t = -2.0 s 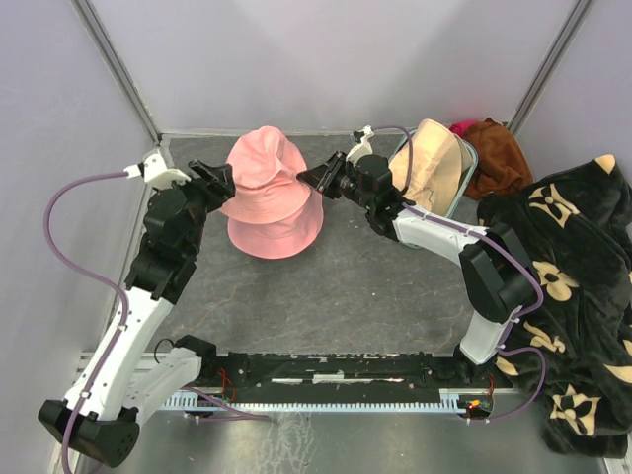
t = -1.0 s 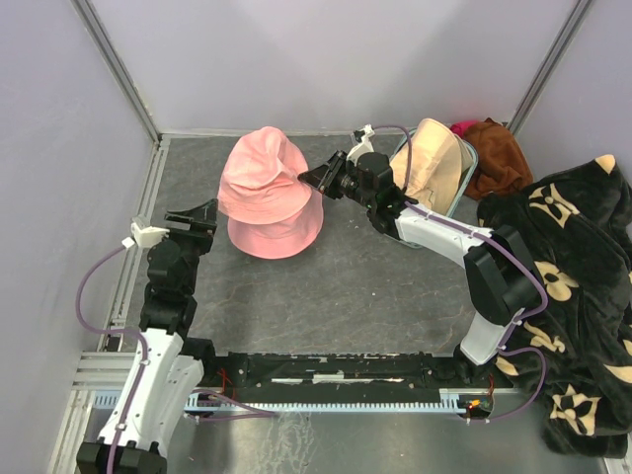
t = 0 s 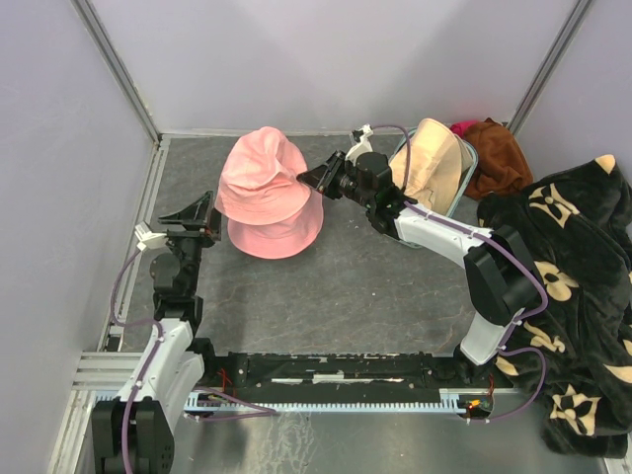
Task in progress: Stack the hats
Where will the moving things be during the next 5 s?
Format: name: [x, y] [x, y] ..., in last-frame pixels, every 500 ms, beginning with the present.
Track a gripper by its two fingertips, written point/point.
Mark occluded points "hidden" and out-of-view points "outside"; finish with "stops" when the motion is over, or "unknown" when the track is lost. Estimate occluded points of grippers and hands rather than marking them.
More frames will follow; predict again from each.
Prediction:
pink bucket hat: [263, 178] [262, 178] [261, 176] [263, 170] [265, 162] [267, 154] [269, 145] [267, 136] [267, 153] [267, 168] [267, 178]
robot's left gripper: [218, 205]/[210, 192] [220, 201]/[211, 191] [215, 195]/[215, 195] [213, 183]/[213, 183] [218, 163]/[218, 163] [224, 140]/[224, 140] [222, 142]/[222, 142] [209, 114]/[209, 114] [219, 155]/[219, 155] [216, 176]/[216, 176] [219, 193]/[219, 193]
robot's right gripper: [299, 177]/[301, 178] [297, 178]/[300, 179] [297, 178]/[300, 179] [300, 174]/[306, 176] [303, 171]/[311, 174] [310, 166]/[314, 169] [311, 163]/[311, 163] [308, 139]/[308, 139] [310, 167]/[310, 167] [312, 174]/[312, 174] [313, 186]/[313, 186]

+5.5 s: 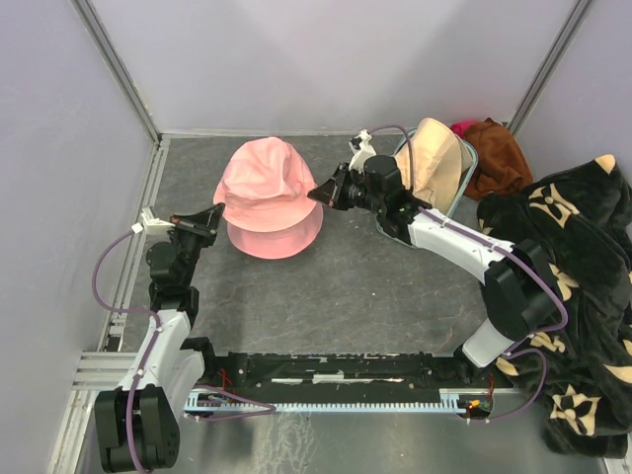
pink bucket hat: [267, 187] [269, 191] [270, 192] [271, 193] [272, 195] stops
robot's left gripper: [220, 204]/[220, 204] [223, 212]/[223, 212] [225, 217]/[225, 217] [223, 212]/[223, 212] stops
robot's right gripper: [311, 194]/[311, 194] [310, 200]/[310, 200] [311, 202]/[312, 202] [314, 201]/[315, 202] [315, 209]/[319, 210] [314, 207]/[324, 207] [322, 197]/[332, 198] [318, 163]/[328, 167] [311, 158]/[319, 163] [311, 159]/[311, 159] [318, 169]/[318, 169]

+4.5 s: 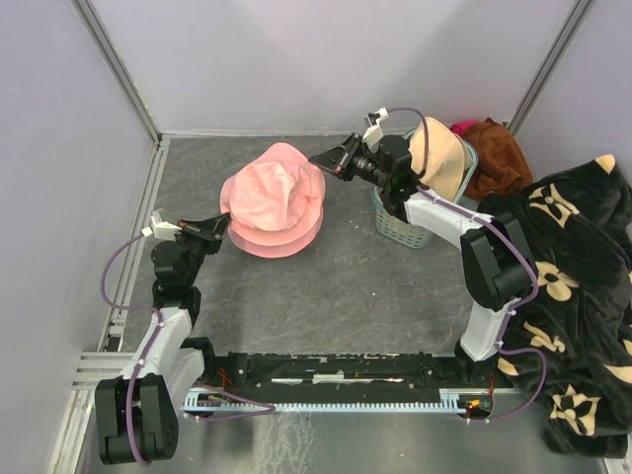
robot's left gripper: [229, 214]/[229, 214] [227, 210]/[227, 210] [228, 214]/[228, 214] [231, 220]/[231, 220] [231, 220]/[231, 220] [232, 219]/[232, 219] [226, 226]/[226, 226] [225, 225]/[225, 225] [225, 212]/[225, 212] [229, 196]/[229, 196] [231, 187]/[231, 187]
robot's right gripper: [311, 159]/[311, 159] [318, 170]/[318, 170] [313, 173]/[313, 173] [304, 176]/[304, 176] [302, 175]/[302, 175] [302, 175]/[302, 175] [307, 182]/[307, 182] [310, 180]/[313, 180] [323, 152]/[333, 155] [300, 136]/[309, 138] [291, 147]/[298, 149]

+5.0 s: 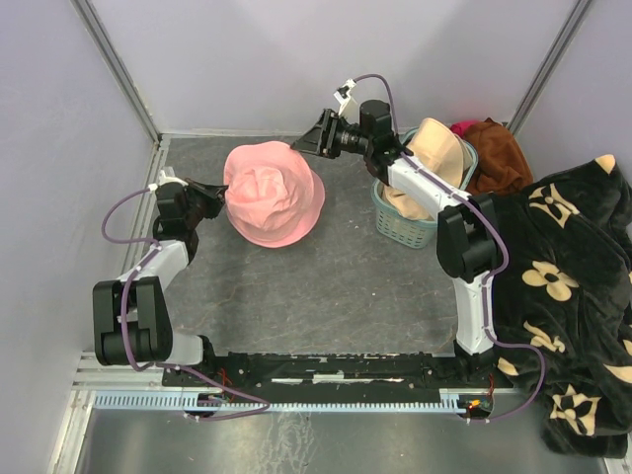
beige hat: [429, 170] [429, 170] [429, 170] [429, 170] [429, 170] [433, 171] [436, 172] stops
robot's right gripper: [292, 147]/[299, 149] [287, 151]/[287, 151] [290, 151]/[290, 151] [298, 156]/[298, 156] [304, 158]/[304, 158] [314, 160]/[322, 163] [318, 172]/[328, 177] [317, 171]/[328, 175] [318, 172]/[328, 177] [311, 172]/[319, 178] [315, 176]/[315, 176]

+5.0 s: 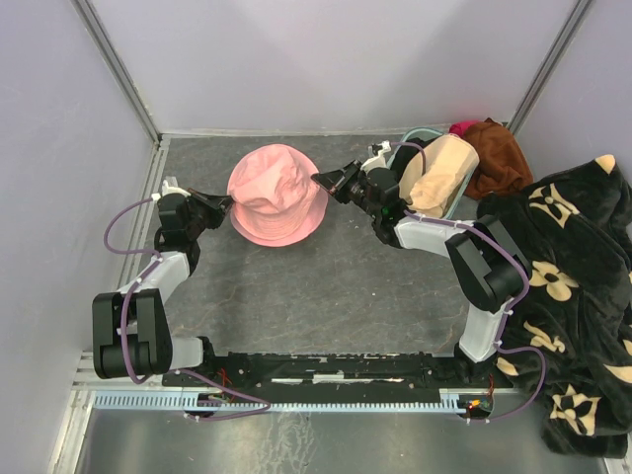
robot's left gripper: [233, 197]/[233, 197] [233, 196]/[233, 196] [234, 200]/[234, 200] [239, 203]/[239, 203] [252, 213]/[252, 213] [251, 244]/[255, 238] [236, 228]/[242, 220] [212, 204]/[219, 190] [226, 178]/[232, 167] [232, 167]/[238, 158] [241, 165]/[245, 158]
robot's right gripper: [315, 176]/[315, 176] [317, 180]/[317, 180] [317, 180]/[317, 180] [315, 179]/[315, 179] [310, 166]/[310, 166] [312, 165]/[321, 169] [330, 149]/[342, 155] [334, 177]/[346, 183] [326, 195]/[337, 199] stops

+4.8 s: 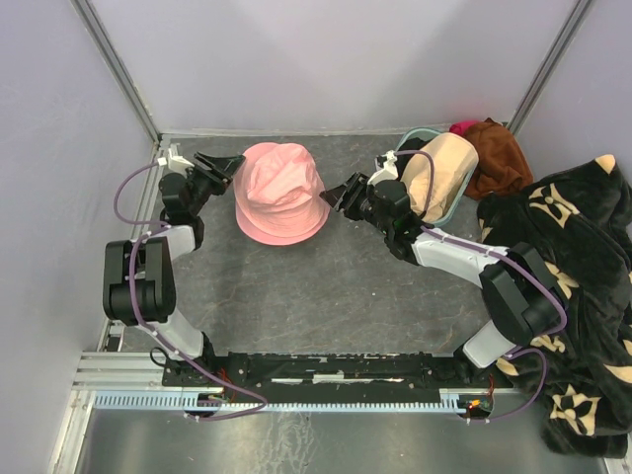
robot's left gripper: [239, 166]/[244, 157] [244, 162]/[244, 162] [238, 175]/[238, 175] [235, 183]/[235, 183] [235, 185]/[235, 185] [237, 189]/[237, 189] [241, 191]/[241, 191] [244, 191]/[244, 191] [245, 193]/[245, 193] [244, 196]/[244, 196] [243, 228]/[247, 219]
robot's right gripper: [322, 194]/[333, 198] [321, 195]/[332, 200] [320, 194]/[331, 200] [316, 191]/[326, 197] [309, 184]/[318, 190] [315, 186]/[315, 186] [317, 186]/[317, 186] [316, 187]/[316, 187] [315, 189]/[315, 189] [315, 189]/[315, 189] [321, 200]/[321, 200]

